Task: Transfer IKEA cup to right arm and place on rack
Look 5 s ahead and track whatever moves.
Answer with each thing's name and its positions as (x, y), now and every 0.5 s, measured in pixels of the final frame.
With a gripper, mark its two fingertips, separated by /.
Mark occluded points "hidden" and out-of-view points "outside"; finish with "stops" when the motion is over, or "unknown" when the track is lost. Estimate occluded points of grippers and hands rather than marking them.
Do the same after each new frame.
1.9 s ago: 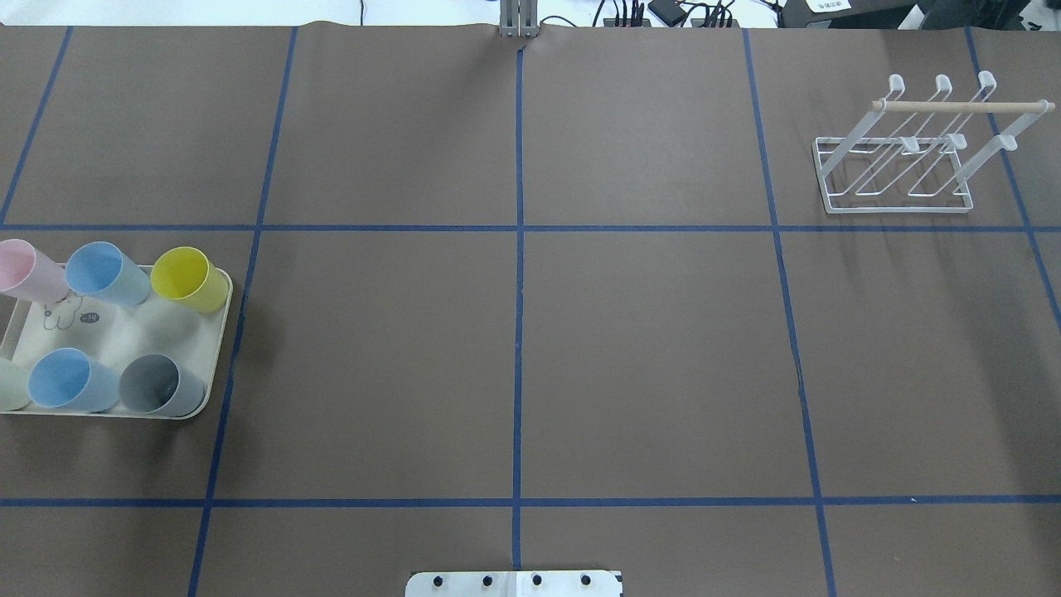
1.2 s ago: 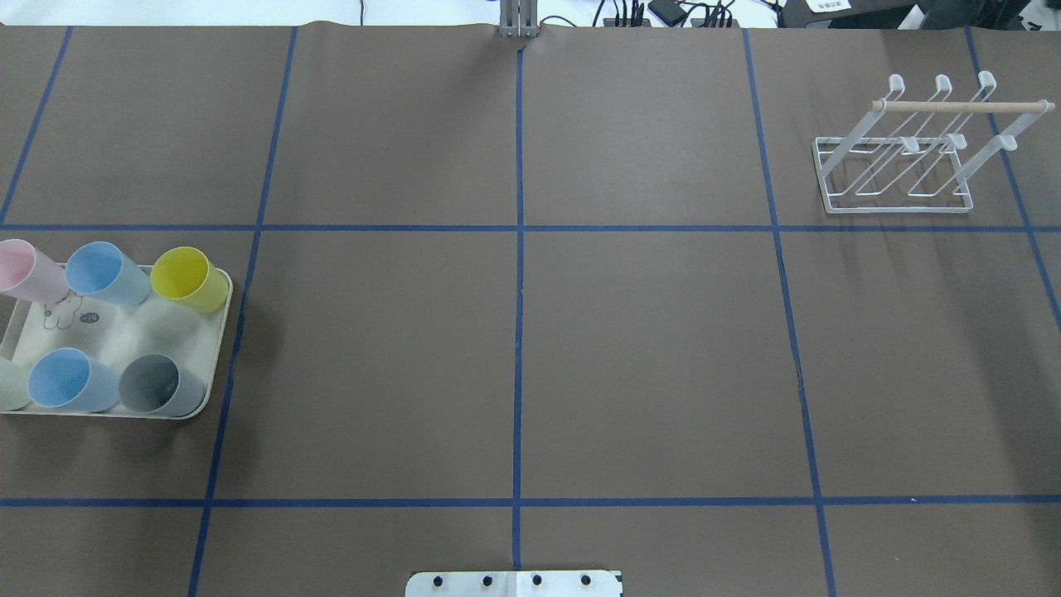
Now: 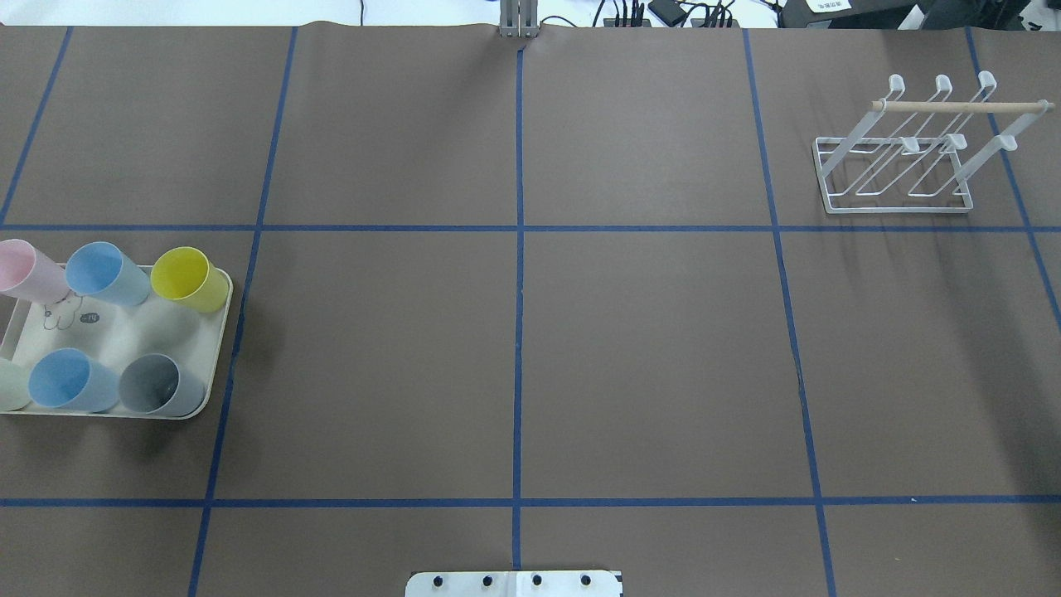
pink cup: (28, 270) (28, 270) (28, 270) (28, 270) (28, 270) (29, 271) (31, 272) (35, 275) (9, 238) (5, 181) (65, 131)
robot's left gripper: outside outside outside outside outside/(12, 260) outside/(11, 261) outside/(8, 260) (8, 258)/(9, 258) outside outside outside
robot's right gripper: outside outside (999, 230)/(1059, 222) (989, 232)/(1049, 224) (989, 234)/(1049, 227) (990, 236)/(1051, 229) (992, 239)/(1051, 230) (988, 236)/(1047, 227) (964, 217)/(1019, 203) (874, 192)/(920, 168) (772, 180)/(811, 152)

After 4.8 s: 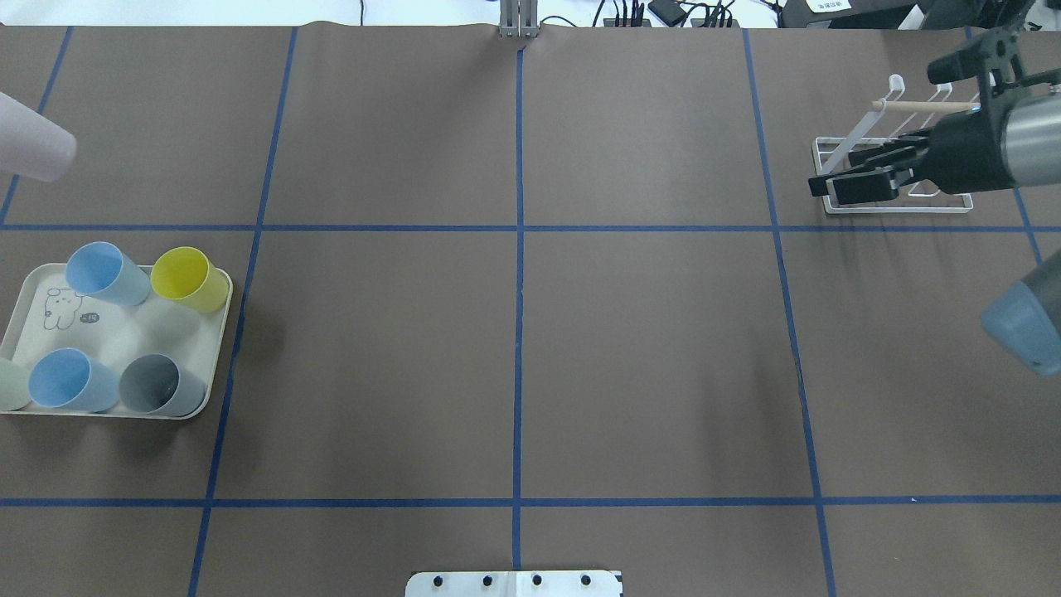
pink cup: (20, 134) (148, 124) (276, 113) (438, 159) (479, 170) (491, 181) (494, 196) (500, 213) (502, 224) stops
robot's left gripper: outside (81, 107)/(81, 106) (275, 138)/(275, 137) (395, 177)/(395, 176) (447, 192)/(447, 190) (448, 197)/(449, 196) (449, 205)/(450, 204) (459, 226)/(460, 225) (460, 233)/(461, 232) stops
robot's right gripper: (812, 187)/(851, 161) (704, 187)/(749, 148) (578, 223)/(621, 168) (518, 274)/(556, 206) (504, 286)/(538, 213) stops

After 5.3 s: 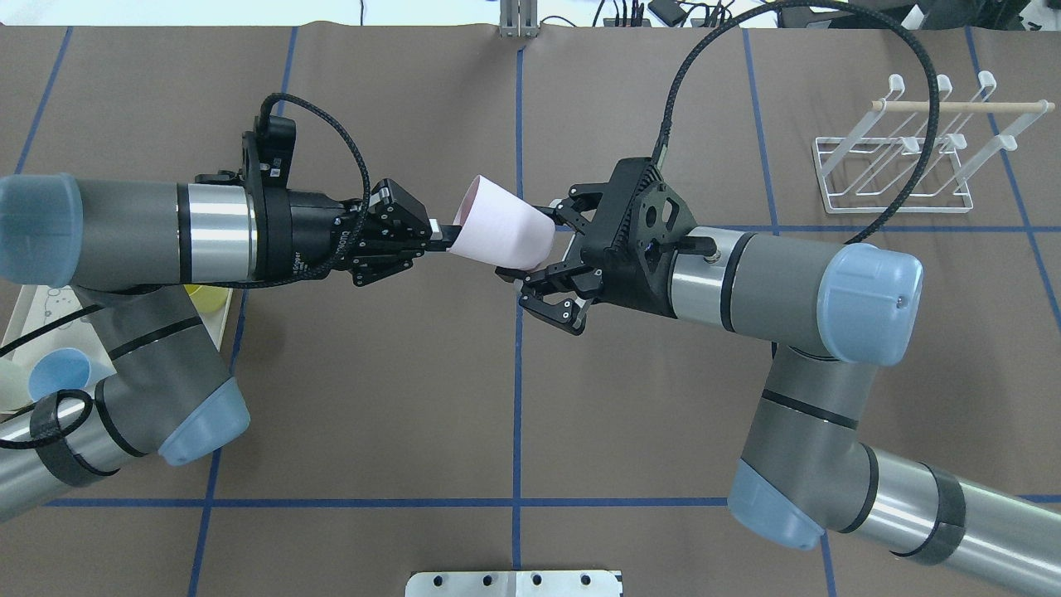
pink cup: (501, 226) (501, 225) (509, 219) (540, 201) (639, 138) (740, 51) (809, 5) hidden hidden hidden (889, 60)
robot's left gripper: (459, 239)/(460, 238) (459, 239)/(460, 238) (456, 241)/(463, 231) (380, 261)/(409, 228) (324, 244)/(368, 228) (302, 246)/(349, 237) stops
robot's right gripper: (501, 275)/(529, 215) (502, 269)/(527, 216) (505, 264)/(531, 212) (539, 248)/(565, 198) (640, 186)/(668, 144) (752, 88)/(772, 34) (874, 19)/outside (957, 2)/outside (968, 23)/outside (953, 39)/(926, 1) (948, 52)/(920, 15)

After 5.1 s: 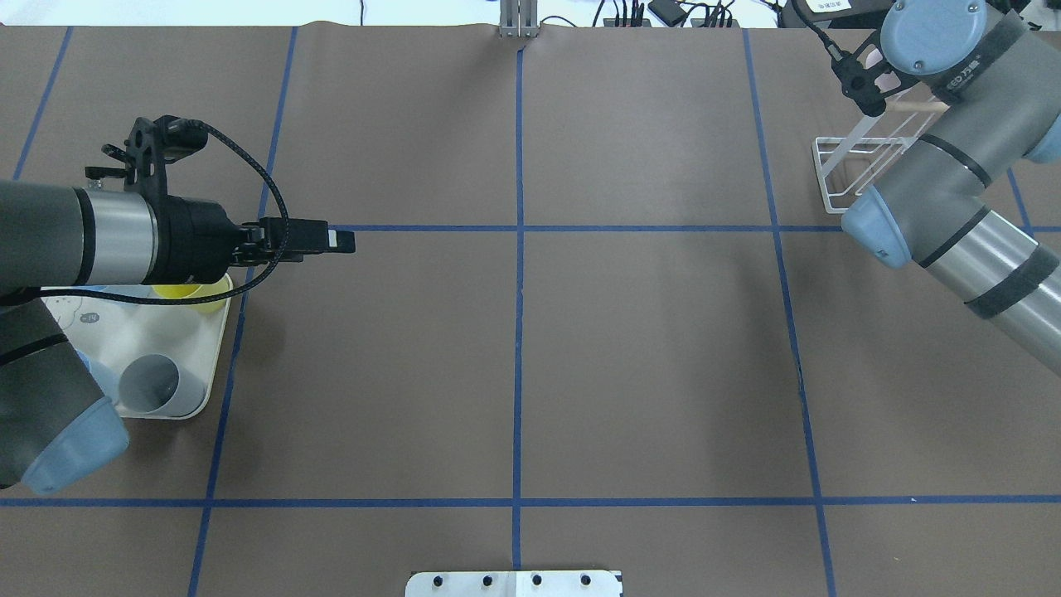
pink cup: (890, 66) (886, 90) (881, 98) (880, 100) (880, 100) (880, 100) hidden (880, 100) stops
robot's left gripper: (303, 251)/(350, 243) (303, 251)/(350, 242) (303, 251)/(350, 243) (304, 251)/(350, 243) (293, 252)/(340, 244) (205, 234)/(255, 241) (116, 216)/(171, 239) (73, 204)/(126, 234) (28, 211)/(79, 241) (20, 226)/(70, 250) (32, 241)/(80, 263)
robot's right gripper: (947, 54)/(919, 18) (939, 69)/(912, 33) (935, 75)/(909, 38) (938, 81)/(901, 29) (910, 69)/(883, 8) (836, 91)/(850, 16) (691, 145)/(747, 91) (603, 190)/(665, 150) (591, 208)/(652, 168) (589, 212)/(649, 172) (587, 217)/(647, 177)

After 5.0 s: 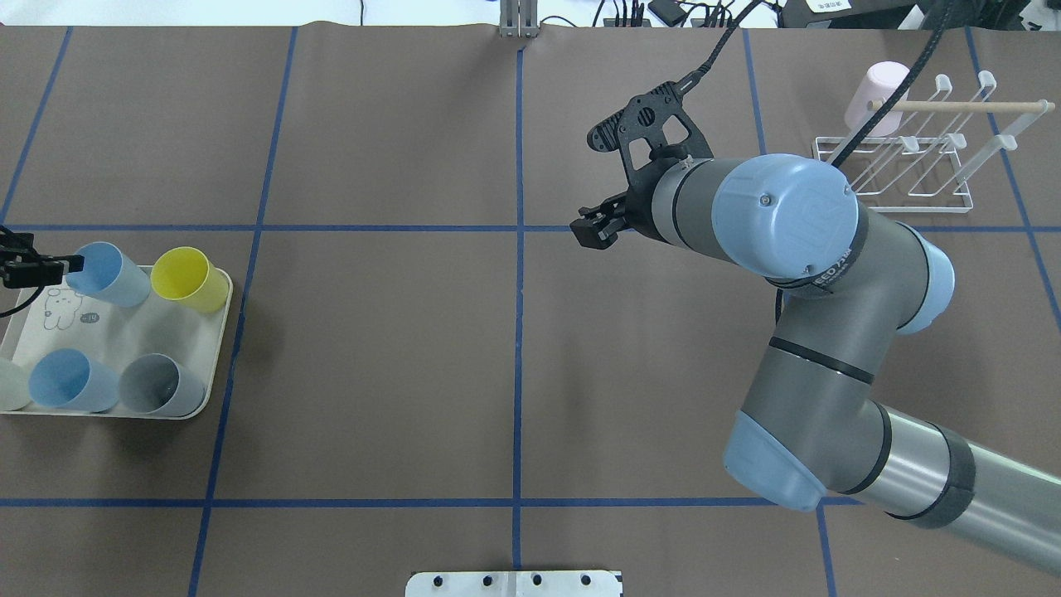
light blue cup: (108, 275) (108, 275) (107, 277) (89, 262) (49, 208) (57, 163) (173, 143) (378, 163) (455, 175) (472, 187) (484, 211)
robot's left gripper: (30, 240)/(78, 262) (52, 251)/(92, 269) (75, 259)/(85, 264) (70, 260)/(71, 261) outside (14, 149)/(15, 149) (157, 150)/(157, 149) (371, 185)/(372, 183) (426, 194)/(427, 193) (434, 201)/(435, 199) (449, 227)/(450, 226)
robot's right gripper: (587, 217)/(647, 177) (589, 219)/(649, 179) (590, 220)/(650, 180) (589, 220)/(649, 179) (585, 219)/(646, 178) (556, 226)/(614, 185) (523, 251)/(575, 201) (504, 264)/(554, 209) (495, 274)/(542, 212) (493, 283)/(537, 217) (491, 285)/(534, 217)

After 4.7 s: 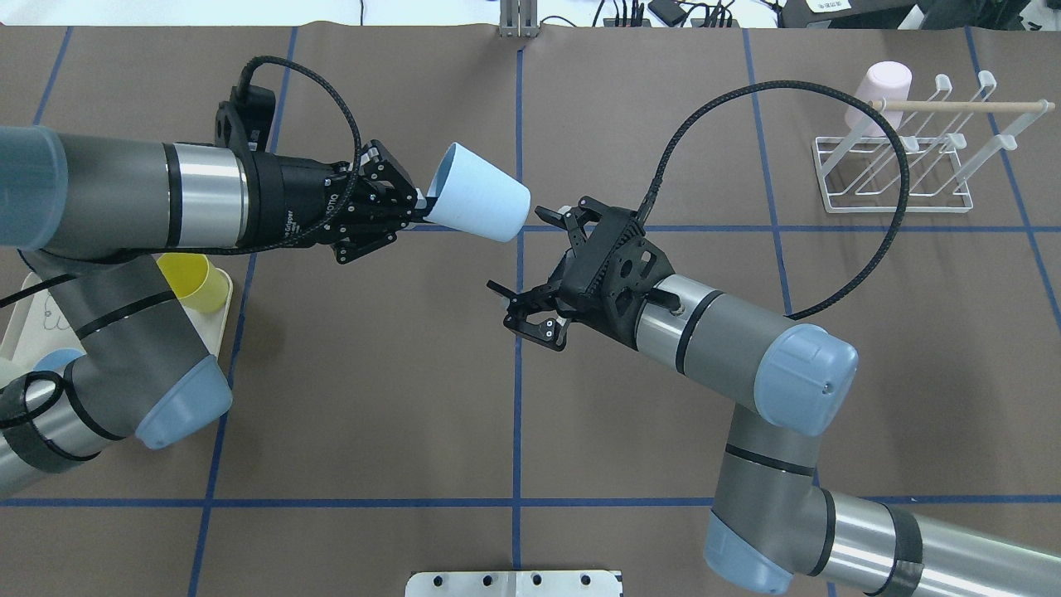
light blue cup: (476, 194) (489, 221) (499, 241) (499, 241) (499, 242) (497, 239) (500, 231) (504, 221) (550, 182) (640, 132) (785, 84)
robot's left gripper: (439, 209)/(440, 208) (454, 237)/(455, 236) (463, 256)/(464, 255) (461, 256)/(462, 254) (463, 254)/(464, 252) (463, 254)/(464, 252) (462, 256)/(468, 248) (428, 260)/(457, 224) (368, 262)/(403, 221) (338, 264)/(376, 232) (336, 265)/(374, 234)
robot's right gripper: (493, 284)/(536, 217) (491, 285)/(534, 217) (492, 285)/(534, 217) (492, 286)/(535, 218) (493, 284)/(533, 219) (492, 276)/(525, 223) (493, 268)/(524, 217) (502, 260)/(532, 211) (546, 221)/(577, 175) (635, 168)/(667, 121) (803, 119)/(826, 63)

